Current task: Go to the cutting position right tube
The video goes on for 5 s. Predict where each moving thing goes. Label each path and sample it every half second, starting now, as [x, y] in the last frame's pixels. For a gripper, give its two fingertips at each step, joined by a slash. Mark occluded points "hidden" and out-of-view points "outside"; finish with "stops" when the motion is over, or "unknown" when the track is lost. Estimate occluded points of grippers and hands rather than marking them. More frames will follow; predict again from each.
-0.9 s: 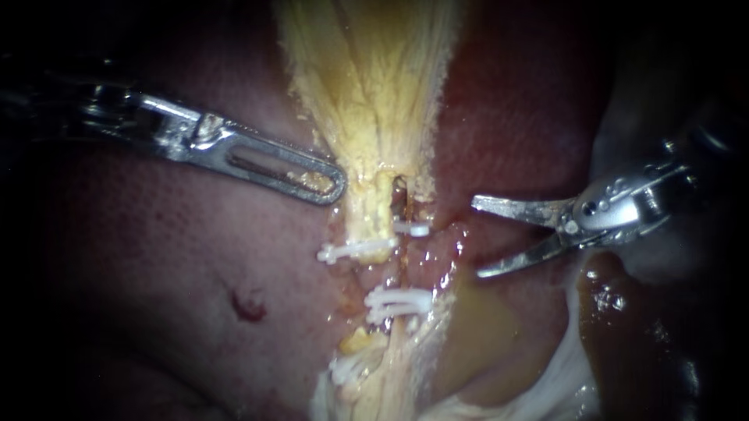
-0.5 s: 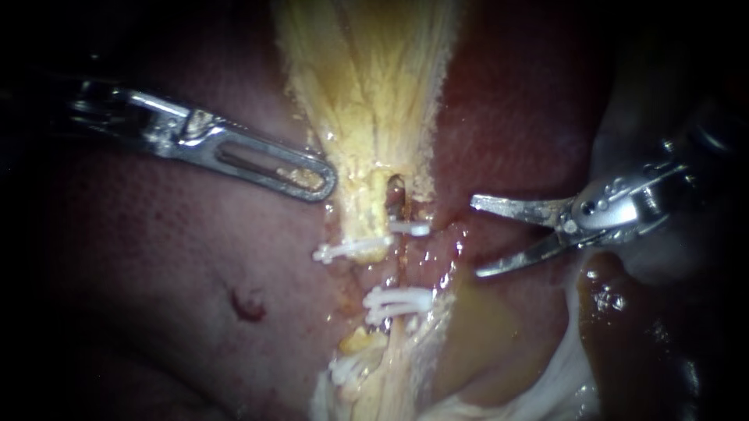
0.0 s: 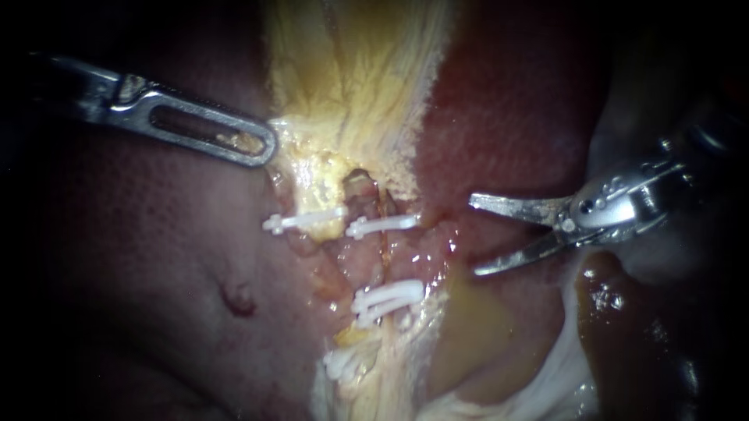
right gripper: [469, 200]/[474, 271] [453, 211]/[449, 280] [429, 231]/[422, 298] [418, 230]/[416, 290] [404, 234]/[403, 291] [389, 241]/[375, 304] [380, 243]/[366, 305] [358, 247]/[355, 303] [346, 248]/[350, 306] [333, 249]/[337, 306] [323, 249]/[329, 305]

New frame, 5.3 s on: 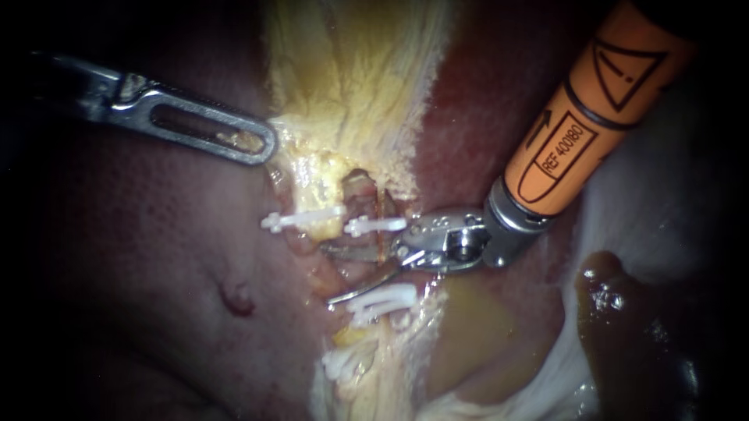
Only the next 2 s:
right gripper: [321, 248]/[328, 302] [322, 254]/[331, 308] [325, 260]/[341, 314] [310, 263]/[329, 316] [299, 264]/[321, 318]

